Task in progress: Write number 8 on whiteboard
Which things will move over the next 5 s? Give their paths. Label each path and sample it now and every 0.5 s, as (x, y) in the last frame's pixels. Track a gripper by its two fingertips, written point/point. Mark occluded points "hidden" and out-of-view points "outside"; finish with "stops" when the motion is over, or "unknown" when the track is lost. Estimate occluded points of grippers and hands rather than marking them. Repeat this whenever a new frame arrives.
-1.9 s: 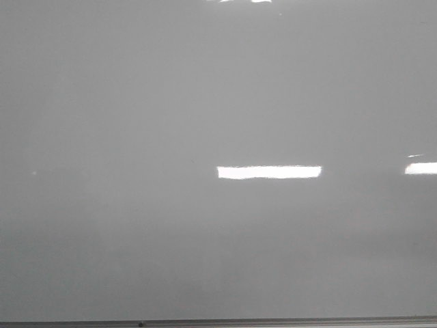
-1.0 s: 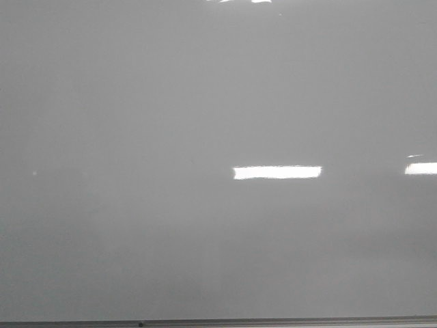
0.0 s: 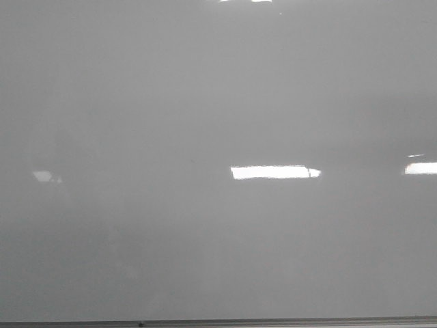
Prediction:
whiteboard marker with red attachment: hidden hidden hidden hidden hidden hidden hidden (46, 55) (147, 77) (143, 79) (149, 79)
robot's left gripper: outside outside outside outside outside outside outside (58, 107)/(63, 112) (149, 142)/(150, 155) (155, 134)/(157, 147) (159, 117)/(166, 149)
robot's right gripper: outside outside outside outside outside outside outside outside (321, 53)/(321, 52) (146, 20)/(177, 31) (163, 42)/(173, 45)

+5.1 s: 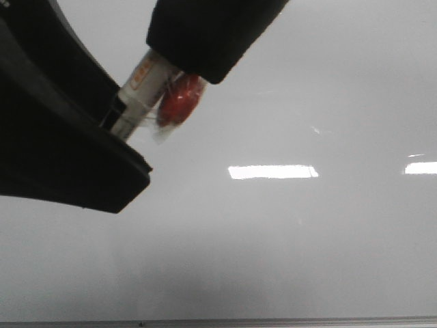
whiteboard marker with red attachment: (151, 79) (296, 81) (234, 64) (194, 73) (217, 121) (216, 153) (190, 136) (219, 93) (194, 84) (164, 46) (111, 33)
robot's left gripper: (162, 97)/(181, 140) outside outside outside outside outside outside outside outside outside outside
robot's right gripper: (170, 43)/(179, 45) (319, 50)/(327, 52) (246, 21)/(257, 26) (186, 62)/(196, 67) (234, 90)/(244, 93) (235, 163)/(246, 163) (178, 128)/(190, 130) (255, 61)/(265, 65) (227, 12)/(237, 18) (175, 17)/(185, 23) (189, 6)/(191, 9)

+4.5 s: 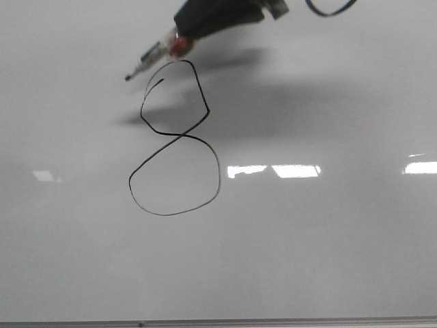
whiteboard marker with red attachment: (165, 46) (112, 33) (59, 20) (7, 7) (17, 23) (27, 38) hidden hidden hidden hidden hidden
robot's left gripper: outside outside outside outside outside (47, 37)/(49, 38) outside outside outside outside outside
robot's right gripper: (175, 19)/(185, 25) (191, 6)/(192, 9) outside outside outside outside outside outside stops

